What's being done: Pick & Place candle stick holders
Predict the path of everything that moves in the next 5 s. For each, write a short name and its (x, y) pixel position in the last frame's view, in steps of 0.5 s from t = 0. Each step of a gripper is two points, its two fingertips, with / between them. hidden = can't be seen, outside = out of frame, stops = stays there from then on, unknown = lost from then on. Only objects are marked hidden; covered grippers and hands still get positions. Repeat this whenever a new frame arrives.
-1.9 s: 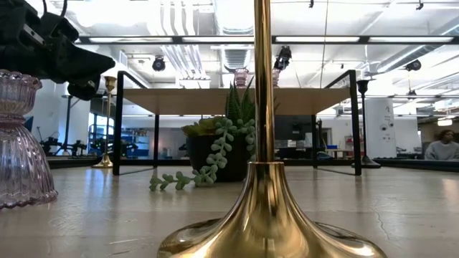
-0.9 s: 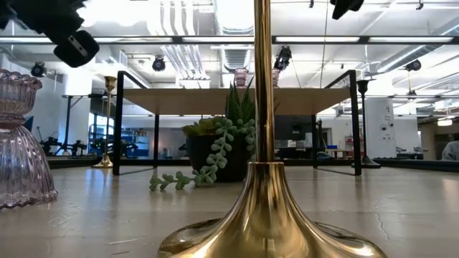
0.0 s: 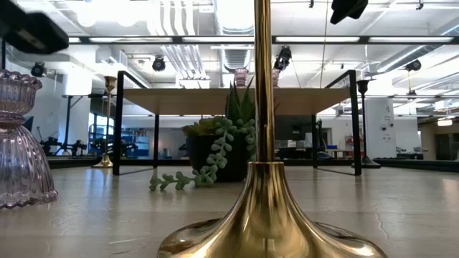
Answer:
pink ribbed glass candle holder: (9, 140) (10, 139) (11, 139) (15, 139) (20, 140) (30, 139) (54, 126) (107, 69) (161, 46) (197, 57) (205, 78)
robot's left gripper: outside outside (5, 111)/outside (49, 102)/outside (65, 98)/outside (74, 102)/(1, 68) (78, 88)/(42, 73) (119, 28)/(94, 4) (181, 18)/(181, 13) (195, 58)/(200, 55) (203, 80)/(207, 78)
robot's right gripper: (334, 21)/(334, 22) (334, 22)/(334, 22) (333, 21)/(333, 21) (328, 19)/(328, 19) (328, 19)/(328, 19) (327, 18)/(327, 18) (325, 16)/(325, 16) (325, 16)/(325, 16) (328, 19)/(328, 19) stops

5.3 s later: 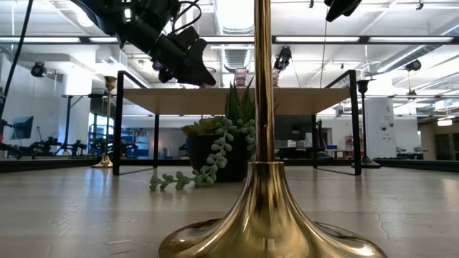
robot's left gripper: (205, 84)/(210, 82) (205, 85)/(209, 82) (205, 85)/(210, 82) (206, 84)/(211, 81) (205, 85)/(211, 81) (203, 81)/(211, 75) (190, 43)/(195, 34) (194, 34)/(194, 19) (219, 64)/(222, 56) (220, 66)/(220, 65) (215, 71)/(216, 71)

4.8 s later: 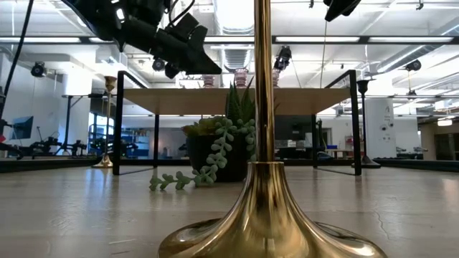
robot's left gripper: (217, 70)/(217, 70) (213, 74)/(214, 73) (219, 57)/(219, 56) (146, 5)/(146, 5) outside outside outside outside outside outside outside
robot's right gripper: (329, 19)/(329, 19) (329, 19)/(329, 19) (329, 19)/(329, 19) (336, 25)/(336, 25) (335, 24)/(335, 24) (325, 22)/(325, 22) (313, 17)/(313, 17) stops

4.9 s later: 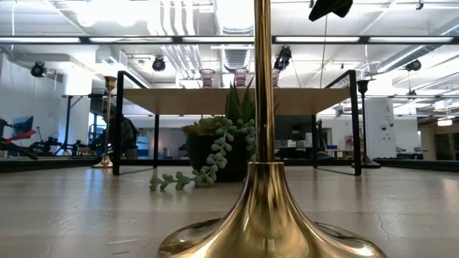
amber ribbed glass candle holder: hidden hidden hidden hidden (188, 34) (196, 44) (209, 61) (220, 75) stops
robot's left gripper: outside outside outside (20, 68)/outside (169, 29)/(166, 16) (214, 40)/(217, 34) (223, 66)/(228, 63) (223, 73)/(228, 70) (222, 74)/(228, 70) stops
robot's right gripper: (312, 19)/(311, 19) (312, 19)/(312, 19) (311, 20)/(311, 20) (311, 19)/(311, 19) (310, 19)/(310, 19) (316, 23)/(316, 23) stops

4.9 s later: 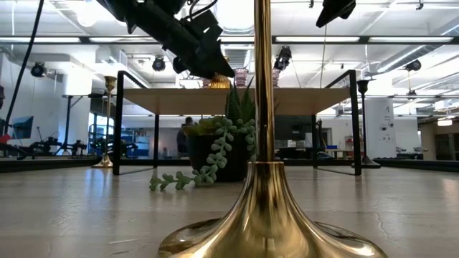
robot's left gripper: (220, 77)/(228, 72) (217, 66)/(226, 57) (201, 33)/(207, 20) (206, 33)/(205, 25) (217, 53)/(217, 52) (217, 58)/(217, 58) (217, 59)/(217, 59) (220, 64)/(220, 64) (218, 63)/(218, 63) (215, 52)/(215, 52) outside
robot's right gripper: (319, 25)/(319, 25) (319, 26)/(319, 26) (320, 26)/(320, 26) (320, 27)/(320, 27) (320, 27)/(320, 27) (320, 26)/(320, 26) (319, 25)/(318, 25) (318, 25)/(318, 25) (318, 25)/(318, 25) (322, 27)/(322, 27) (385, 26)/(385, 26)

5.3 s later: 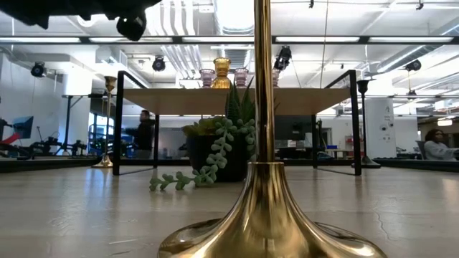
amber ribbed glass candle holder: hidden hidden hidden hidden hidden hidden hidden (398, 147) (384, 147) (377, 147) (375, 147)
robot's right gripper: outside outside outside outside outside outside outside (416, 132)/(416, 132) (401, 128)/(397, 129) (400, 129)/(387, 130) (376, 132)/(368, 137)

